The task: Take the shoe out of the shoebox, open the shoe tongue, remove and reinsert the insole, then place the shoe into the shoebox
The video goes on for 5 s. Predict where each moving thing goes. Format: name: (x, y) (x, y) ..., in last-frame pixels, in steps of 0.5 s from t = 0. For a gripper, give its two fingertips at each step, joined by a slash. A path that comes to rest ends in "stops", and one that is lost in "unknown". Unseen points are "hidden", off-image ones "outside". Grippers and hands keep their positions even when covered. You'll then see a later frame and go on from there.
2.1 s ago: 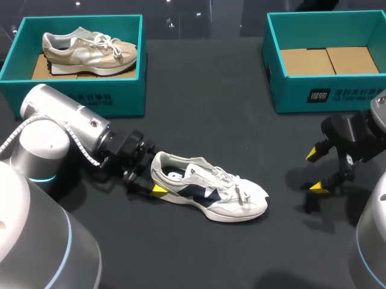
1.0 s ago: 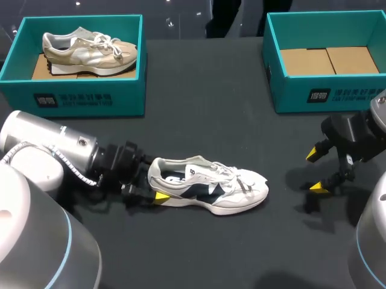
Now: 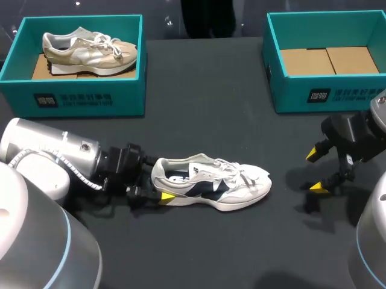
robot's right gripper: (312, 192)/(309, 165) (312, 192)/(309, 165) (288, 182)/(293, 160) (268, 170)/(283, 152) (250, 167)/(276, 155) (233, 165)/(262, 154) (209, 165)/(243, 157) (201, 165)/(236, 156) (191, 168)/(226, 159) (187, 171)/(219, 162) (186, 174)/(217, 163)

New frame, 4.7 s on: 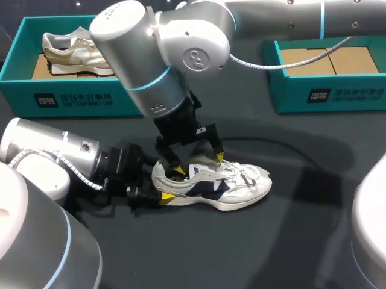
robot's right gripper: (185, 173)/(218, 163) (187, 174)/(218, 163) (194, 174)/(224, 164) (201, 171)/(232, 162) (209, 169)/(224, 165) (221, 159)/(222, 159) (227, 159)/(228, 158) (234, 162)/(235, 161) (242, 165)/(243, 165) (247, 168)/(248, 167) (253, 170)/(265, 164)

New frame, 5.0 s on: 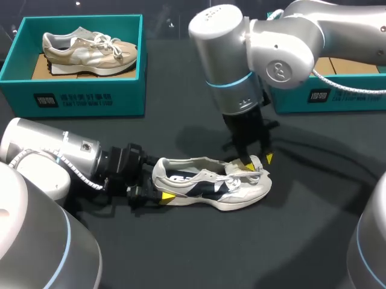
robot's right gripper: (253, 170)/(264, 164) (240, 152)/(253, 144) (219, 141)/(219, 141) (216, 146)/(216, 146) (197, 155)/(197, 155) (190, 159)/(190, 159) (188, 169)/(188, 169) (196, 175)/(196, 175) (202, 183)/(203, 173) (202, 191)/(203, 180) (202, 193)/(203, 189)

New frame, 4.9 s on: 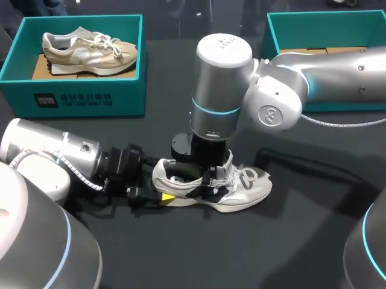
black insole: (209, 185) (209, 185) (211, 183) (208, 179) (203, 176) (199, 175) (194, 173) (191, 172) (191, 172) (190, 172) (184, 169)
robot's right gripper: (202, 194)/(203, 187) (202, 192)/(202, 189) (209, 185)/(209, 184) (213, 179)/(213, 178) (199, 168)/(199, 167) (186, 167)/(186, 166) (187, 170)/(184, 158) (187, 166)/(183, 156) (183, 169)/(179, 162) (175, 170)/(173, 167) (165, 167)/(164, 166)

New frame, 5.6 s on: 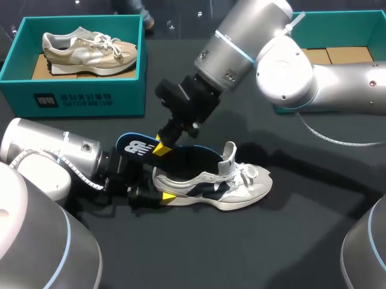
black insole: (172, 158) (164, 129) (174, 126) (197, 116) (217, 118) (237, 129) (247, 138) (255, 145) stops
robot's left gripper: (176, 174)/(174, 197) (176, 174)/(174, 197) (176, 174)/(174, 197) (176, 174)/(174, 197) (176, 174)/(174, 197) (176, 174)/(174, 197) (176, 174)/(174, 197) (176, 174)/(174, 197) (176, 173)/(174, 198) (168, 171)/(167, 199) (167, 169)/(166, 197)
robot's right gripper: (155, 156)/(155, 155) (147, 125)/(147, 123) (160, 121)/(159, 119) (188, 100)/(187, 98) (204, 101)/(204, 100) (227, 115)/(227, 114) (242, 123)/(241, 122) (250, 130)/(250, 129) stops

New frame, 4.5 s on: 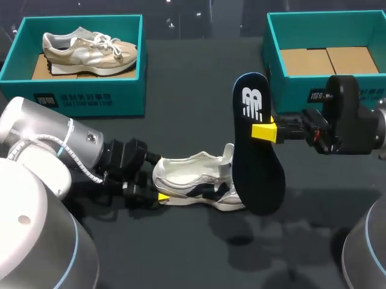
white and navy sneaker: (211, 183) (211, 183) (211, 183) (211, 183) (211, 183) (211, 183) (211, 183) (211, 183) (209, 181) (204, 175) (203, 176)
robot's left gripper: (168, 171)/(167, 199) (167, 169)/(166, 197) (165, 161)/(162, 188) (168, 157)/(164, 184) (170, 155)/(167, 182) (183, 142)/(182, 170) (198, 151)/(198, 175) (201, 163)/(201, 172) (201, 168)/(201, 169) (201, 158)/(200, 159) (203, 156)/(202, 157)

